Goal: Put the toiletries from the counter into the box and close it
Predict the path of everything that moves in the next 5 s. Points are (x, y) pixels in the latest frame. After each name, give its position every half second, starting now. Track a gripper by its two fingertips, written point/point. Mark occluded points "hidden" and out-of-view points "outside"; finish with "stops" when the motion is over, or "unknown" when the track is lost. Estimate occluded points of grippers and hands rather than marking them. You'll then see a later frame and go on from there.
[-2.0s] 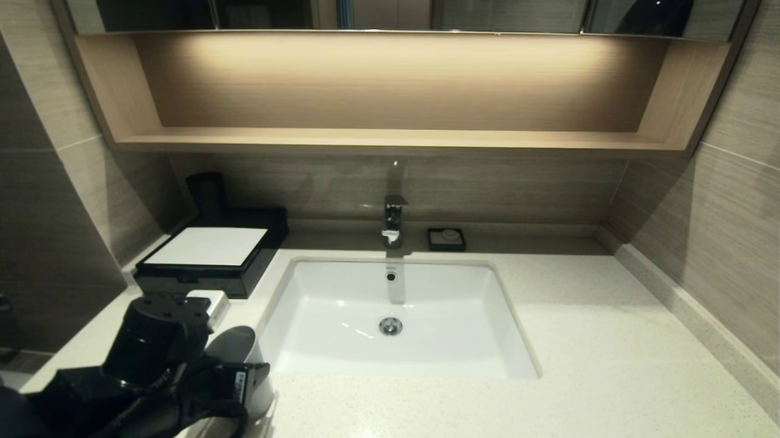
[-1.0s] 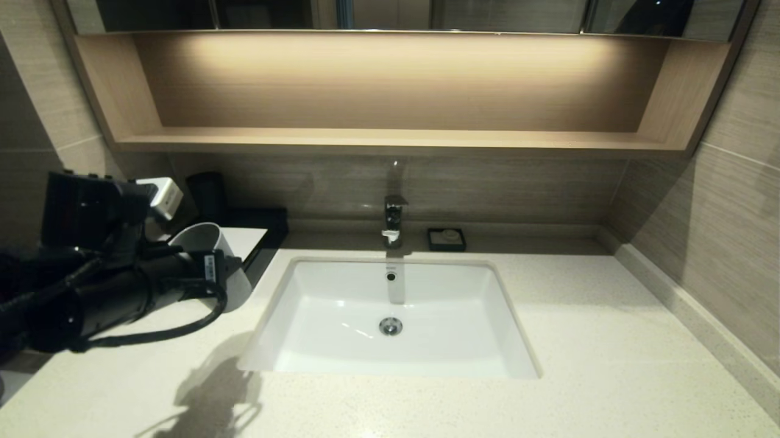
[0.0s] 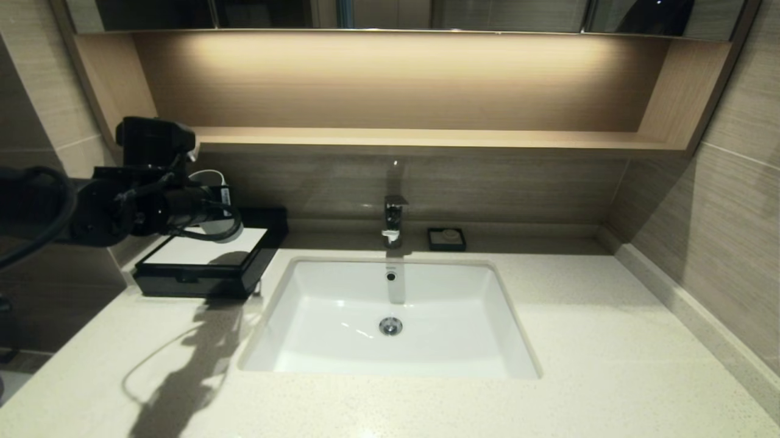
grey cup: (212, 206) (214, 212) (217, 218) (218, 223) (219, 228) (219, 232) stops
robot's left gripper: (194, 204)/(232, 202) (194, 208)/(230, 206) (198, 216)/(233, 215) (199, 221)/(233, 220) (199, 227)/(234, 226) (200, 232)/(235, 230) (200, 236)/(234, 234) (200, 239)/(234, 238) (201, 243)/(235, 242) (202, 247)/(236, 245) (202, 249)/(236, 248)

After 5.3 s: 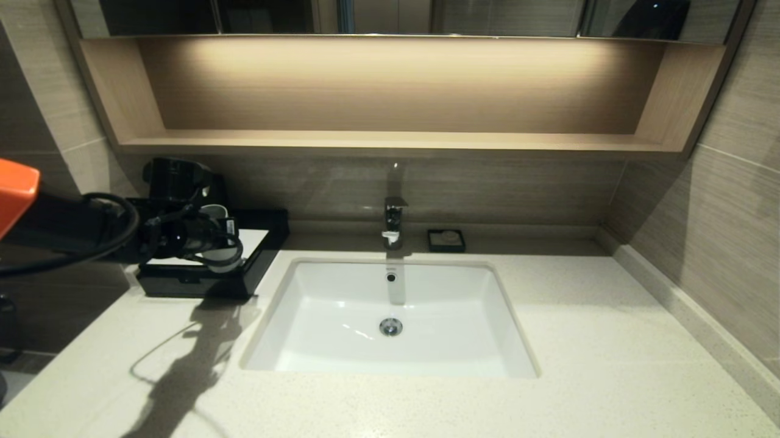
grey cup: (219, 237) (216, 228) (214, 217) (216, 204) (222, 200) (223, 204) (224, 215) (222, 219) stops
robot's left gripper: (202, 251)/(236, 249) (197, 234)/(231, 232) (190, 212)/(226, 209) (197, 204)/(232, 203) (206, 194)/(239, 194) (206, 200)/(238, 200) (208, 213)/(240, 213) (204, 216)/(236, 215) (203, 217)/(237, 217) (196, 219)/(243, 219) (186, 209)/(240, 208)

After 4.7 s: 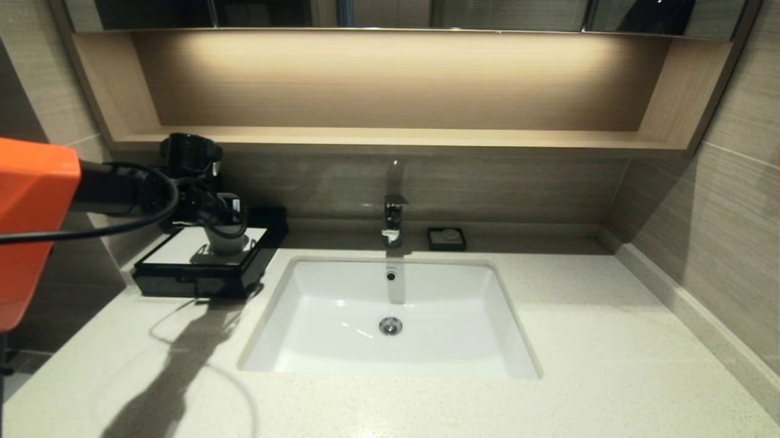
robot's left gripper: (194, 217)/(244, 217) (179, 211)/(236, 209) (165, 227)/(218, 222) (188, 241)/(190, 240) (191, 252)/(192, 251) (191, 253)/(192, 252) (196, 256)/(197, 256) (201, 254)/(203, 253) (206, 249)/(208, 248) (211, 246)/(212, 246) (216, 245)/(217, 245)

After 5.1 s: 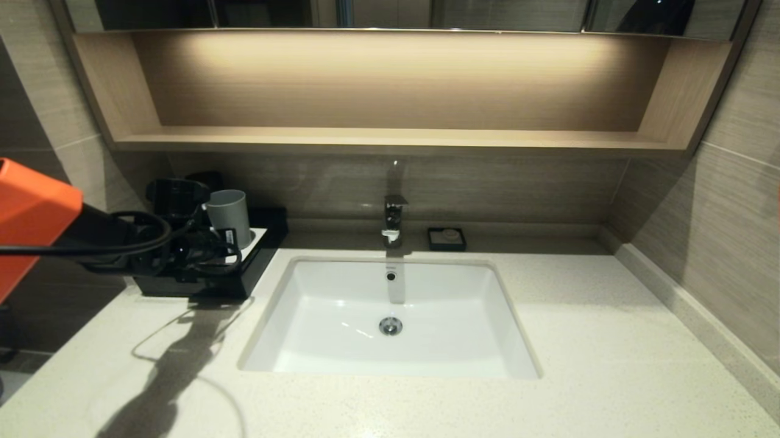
robot's left gripper: (216, 245)/(218, 245) (219, 243)/(221, 242) (219, 239)/(221, 239) (210, 244)/(212, 244) (210, 248)/(212, 248) (229, 249)/(230, 249) (238, 242)/(239, 241) (242, 235)/(243, 235) stops

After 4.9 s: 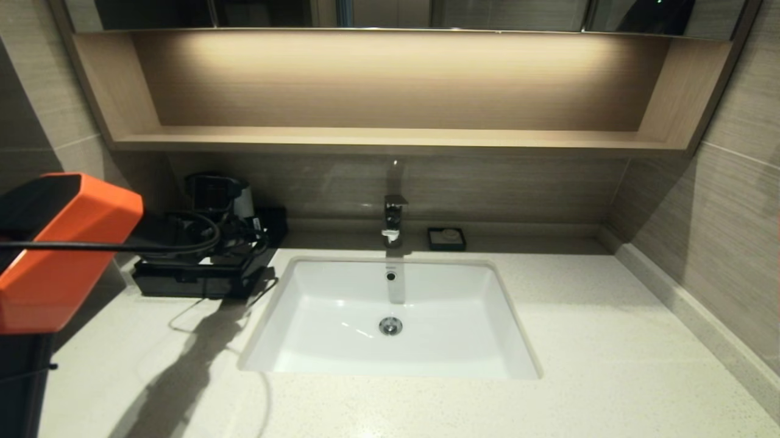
grey cup: (235, 211) (235, 211) (236, 210) (239, 207) (243, 203) (245, 202) stops
robot's left gripper: (244, 231)/(246, 231) (228, 233)/(230, 233) (226, 230)/(227, 230) (231, 228)/(232, 228) (233, 223)/(234, 223) (235, 224)/(236, 223) (236, 221)/(237, 221) (237, 221)/(238, 221) stops

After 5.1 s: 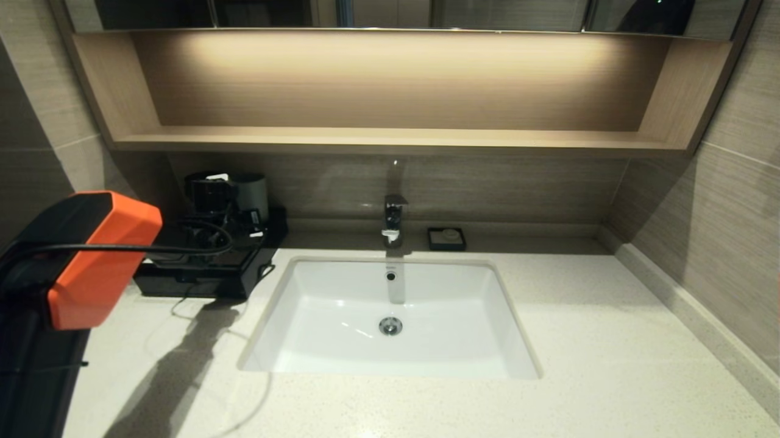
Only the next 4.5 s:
robot's left gripper: (242, 218)/(243, 218) (243, 220)/(244, 220) (238, 220)/(239, 220) (225, 229)/(227, 229) (205, 229)/(206, 229) (171, 232)/(173, 232) (124, 248)/(126, 248) (67, 274)/(70, 274) outside outside

